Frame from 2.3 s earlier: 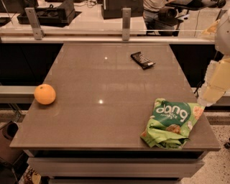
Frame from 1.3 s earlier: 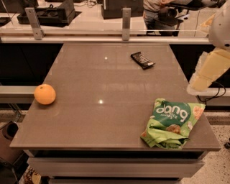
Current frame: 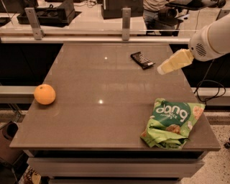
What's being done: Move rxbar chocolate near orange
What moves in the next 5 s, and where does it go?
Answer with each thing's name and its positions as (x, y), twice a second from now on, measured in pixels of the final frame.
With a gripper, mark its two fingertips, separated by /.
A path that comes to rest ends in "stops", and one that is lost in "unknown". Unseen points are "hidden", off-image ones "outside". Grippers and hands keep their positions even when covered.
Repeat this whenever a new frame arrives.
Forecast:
robot gripper with yellow fingers: (160, 71)/(193, 42) (155, 69)/(187, 44) (151, 68)/(182, 45) (143, 65)/(174, 46) (138, 63)/(167, 47) (134, 63)/(162, 49) (131, 65)/(158, 51) (128, 66)/(154, 53) (126, 66)/(152, 54) (131, 64)/(150, 55) (136, 62)/(147, 56)

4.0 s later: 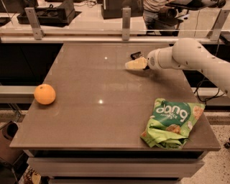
robot gripper with yellow fingers: (126, 66)/(152, 54) (131, 64)/(150, 55) (136, 62)/(147, 56) (140, 61)/(146, 57) stops

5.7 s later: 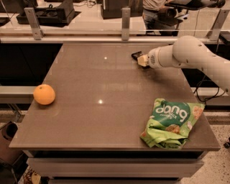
black rxbar chocolate bar: (143, 60) (143, 60) (143, 60) (142, 54) (138, 39) (136, 31) (133, 28) (132, 30) (132, 35) (125, 48) (121, 60)
robot gripper with yellow fingers: (139, 61)/(145, 57) (139, 61)/(145, 57) (139, 61)/(145, 57) (138, 56)/(144, 52) (134, 41)/(140, 36) (132, 32)/(137, 28) (129, 29)/(134, 26) (128, 32)/(133, 28) (129, 37)/(134, 32) (123, 49)/(128, 45) (119, 62)/(123, 57)

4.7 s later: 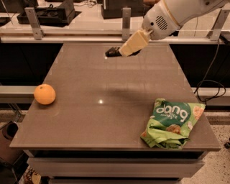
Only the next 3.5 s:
black rxbar chocolate bar: (123, 52) (119, 64) (115, 76) (106, 81) (96, 84) (95, 84) (96, 89) (98, 94)
robot gripper with yellow fingers: (121, 54)/(126, 49) (117, 66)/(122, 61) (113, 78)/(118, 74) (104, 83)/(108, 78) (93, 87)/(98, 82) (93, 86)/(98, 81) (91, 88)/(102, 80) (89, 89)/(107, 79)

